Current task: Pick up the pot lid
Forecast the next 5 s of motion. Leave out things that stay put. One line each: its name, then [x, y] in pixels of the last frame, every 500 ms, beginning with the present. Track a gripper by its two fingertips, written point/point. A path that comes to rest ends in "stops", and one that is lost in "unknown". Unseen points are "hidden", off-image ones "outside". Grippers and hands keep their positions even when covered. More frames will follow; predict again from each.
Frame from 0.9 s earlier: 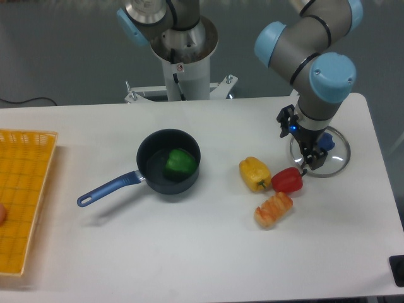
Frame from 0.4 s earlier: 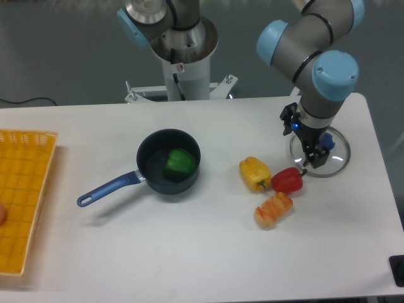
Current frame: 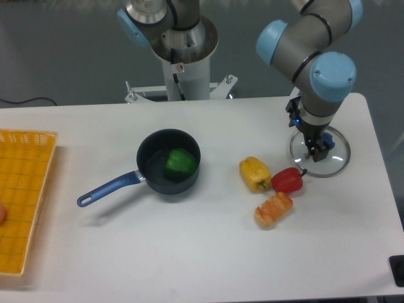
gripper: [309, 155]/[293, 126] [324, 148]/[305, 121] [329, 150]/[313, 124] [330, 155]/[317, 128] [329, 155]/[317, 128] [329, 153]/[317, 126] [329, 154]/[317, 128] [328, 155]/[316, 129] [327, 155]/[316, 130] [326, 153]/[317, 133] [325, 152]/[317, 134]

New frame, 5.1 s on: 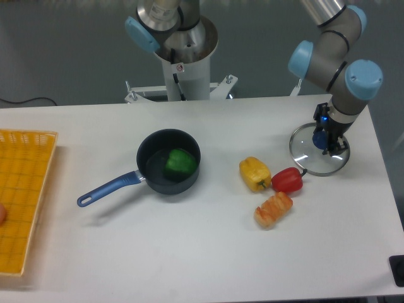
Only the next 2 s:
glass pot lid with blue knob: [319, 150] [323, 148] [326, 143] [323, 139] [320, 137]
gripper: [325, 151]/[317, 135] [327, 151]/[320, 135] [333, 146]/[325, 130] [328, 141]/[319, 125] [325, 140]/[315, 123]

